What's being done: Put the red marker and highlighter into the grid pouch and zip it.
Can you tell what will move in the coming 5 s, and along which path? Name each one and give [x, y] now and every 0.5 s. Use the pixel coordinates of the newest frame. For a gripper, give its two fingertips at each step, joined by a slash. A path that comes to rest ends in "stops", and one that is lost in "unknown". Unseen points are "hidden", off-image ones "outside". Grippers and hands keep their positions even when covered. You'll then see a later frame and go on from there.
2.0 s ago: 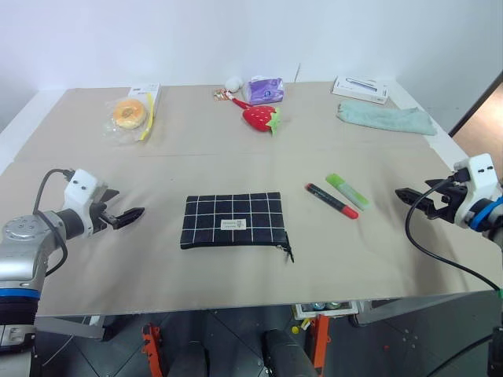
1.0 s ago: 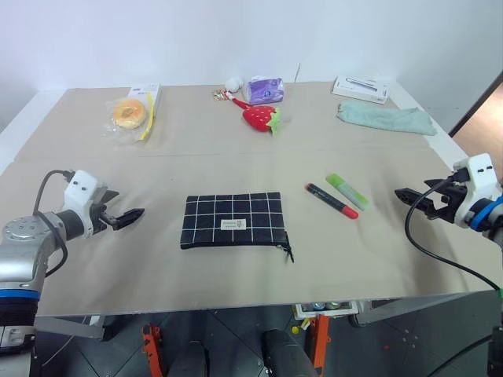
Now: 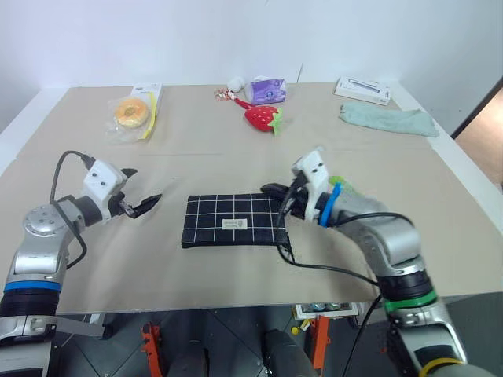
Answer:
black grid pouch: [233, 221] [233, 221] [233, 221] [233, 221] [233, 218] [237, 217] [242, 216] [244, 216] stops
left gripper: [138, 170]/[163, 195] [163, 181]/[174, 208] [189, 192]/[186, 221] [215, 197]/[207, 224] [214, 215]/[212, 219] [219, 216]/[217, 219] [224, 216]/[222, 220] [227, 216]/[225, 220] [227, 215]/[225, 219] [229, 216]/[227, 220] [229, 210]/[227, 214]
right gripper: [260, 188]/[268, 185] [258, 203]/[264, 200] [256, 218]/[260, 214] [252, 218]/[256, 215] [251, 219]/[255, 216] [259, 229]/[270, 221] [269, 240]/[289, 227] [284, 247]/[310, 233] [280, 247]/[305, 233] [291, 238]/[295, 236] [285, 236]/[290, 232]

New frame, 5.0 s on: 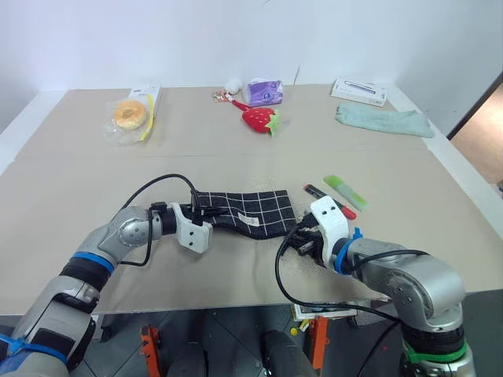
black grid pouch: [245, 212] [251, 207] [249, 207] [249, 206] [251, 204] [255, 204] [256, 198] [248, 193] stops
red and black marker: [332, 201] [332, 201] [332, 201] [332, 201] [332, 201] [332, 201] [332, 201] [332, 201] [332, 203] [324, 205] [311, 209]
left gripper: [229, 210]/[227, 214] [237, 207]/[236, 211] [233, 207]/[232, 211] [233, 207]/[232, 211] [237, 205]/[236, 209] [244, 201]/[244, 205] [240, 200]/[240, 204] [230, 195]/[229, 199] stops
right gripper: [285, 236]/[290, 232] [281, 238]/[301, 220] [288, 237]/[307, 222] [299, 232]/[303, 228] [273, 220]/[276, 217] [244, 215]/[248, 211] [259, 222]/[279, 199] [328, 213]/[355, 201] [334, 218]/[351, 208] [333, 218]/[340, 210] [327, 221]/[332, 210]

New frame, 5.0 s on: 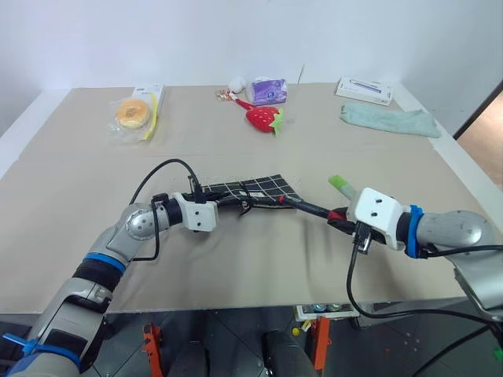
black grid pouch: [249, 194] [250, 195] [251, 196] [261, 197] [268, 197] [271, 196] [276, 195] [279, 192] stops
red and black marker: [311, 209] [307, 218] [313, 219] [296, 210] hidden hidden hidden hidden hidden hidden hidden
green highlighter: [347, 192] [347, 192] [347, 192] [347, 192] [347, 192] [347, 192] hidden [347, 192] [350, 192] [351, 170] [313, 187]
left gripper: [231, 193]/[230, 197] [231, 195]/[230, 199] [233, 195]/[232, 199] [241, 197]/[241, 201] [250, 198]/[250, 202] [253, 199]/[253, 202] [256, 195]/[256, 198] [253, 192]/[254, 196] stops
right gripper: [327, 221]/[332, 210] [323, 231]/[329, 218] [328, 232]/[333, 220] [304, 219]/[309, 208] [270, 212]/[274, 202] [270, 217]/[278, 198] [296, 227]/[310, 192] [346, 204]/[373, 186] [352, 205]/[364, 197] [354, 185]/[366, 174] [325, 200]/[332, 181]

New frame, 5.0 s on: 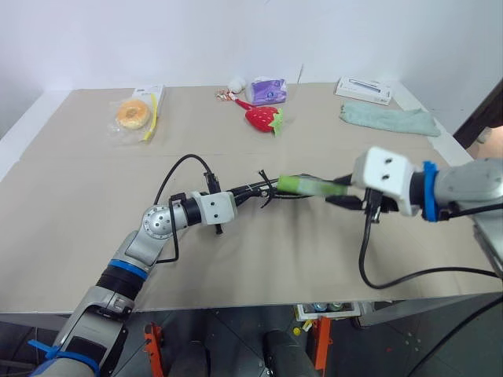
green highlighter: [313, 187] [324, 195] [324, 199] [312, 196] [285, 193] [277, 192] [294, 193] [302, 194] [303, 196] [302, 196] hidden
right gripper: [325, 200]/[332, 181] [338, 208]/[343, 191] [337, 211]/[342, 194] [325, 207]/[329, 189] [285, 203]/[289, 185] [273, 201]/[277, 182] [281, 200]/[284, 181] [280, 206]/[290, 173] [272, 207]/[288, 171] [265, 205]/[277, 177] [272, 195]/[275, 189]

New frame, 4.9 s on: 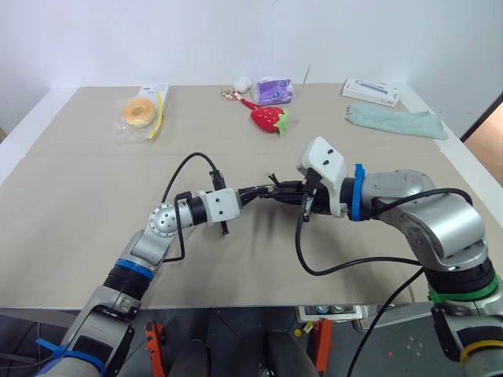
black grid pouch: [284, 192] [296, 191] [290, 192] [286, 192] [286, 192] [287, 191] [288, 192] [288, 193] stops
left gripper: [259, 190]/[259, 193] [270, 191]/[270, 194] [263, 191]/[263, 194] [259, 192]/[260, 195] stops
right gripper: [268, 193]/[271, 187] [288, 201]/[290, 196] [278, 204]/[290, 182] [264, 204]/[281, 174] [261, 195]/[269, 180] [295, 187]/[298, 183] [342, 183]/[345, 178] [347, 185]/[354, 177] [327, 210]/[345, 188] [311, 216]/[328, 195] [321, 214]/[326, 207]

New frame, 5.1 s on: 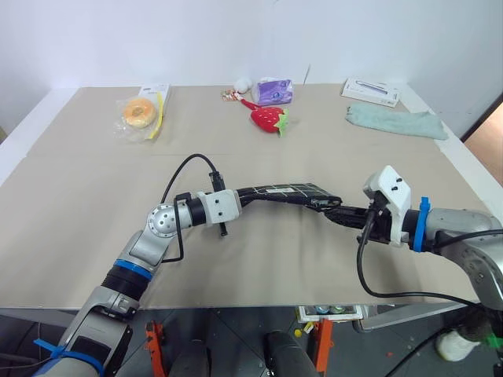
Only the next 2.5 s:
black grid pouch: [286, 196] [287, 195] [288, 196] [277, 209] [275, 216] [277, 218]
left gripper: [259, 192]/[259, 195] [259, 192]/[260, 195] [260, 193]/[260, 201] [255, 191]/[252, 223] [246, 196]/[243, 234] [235, 201]/[236, 235]
right gripper: [324, 214]/[327, 210] [345, 207]/[346, 203] [357, 190]/[362, 184] [361, 185]/[385, 168] [357, 186]/[384, 167] [353, 188]/[380, 170]

